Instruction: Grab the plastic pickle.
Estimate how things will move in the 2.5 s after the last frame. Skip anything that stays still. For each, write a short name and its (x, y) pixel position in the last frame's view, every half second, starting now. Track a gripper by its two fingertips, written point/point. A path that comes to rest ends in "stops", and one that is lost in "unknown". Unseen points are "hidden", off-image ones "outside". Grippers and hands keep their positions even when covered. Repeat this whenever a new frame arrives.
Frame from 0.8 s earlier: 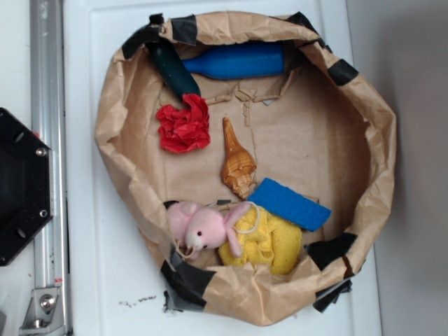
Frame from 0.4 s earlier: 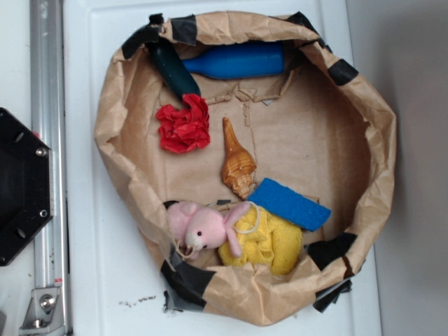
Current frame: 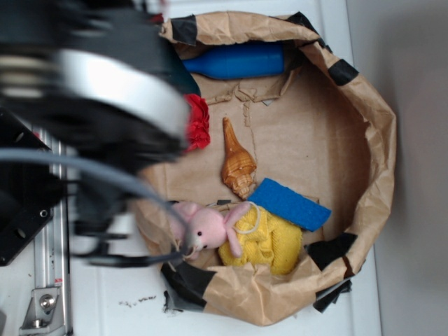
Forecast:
red crumpled paper: (184, 125) (184, 125) (184, 125) (182, 143) stops
black robot gripper: (119, 171)/(143, 119) (192, 142)/(231, 119) (174, 115)/(218, 91) (159, 105)/(200, 77) (163, 102)/(195, 81) (167, 99)/(190, 84)

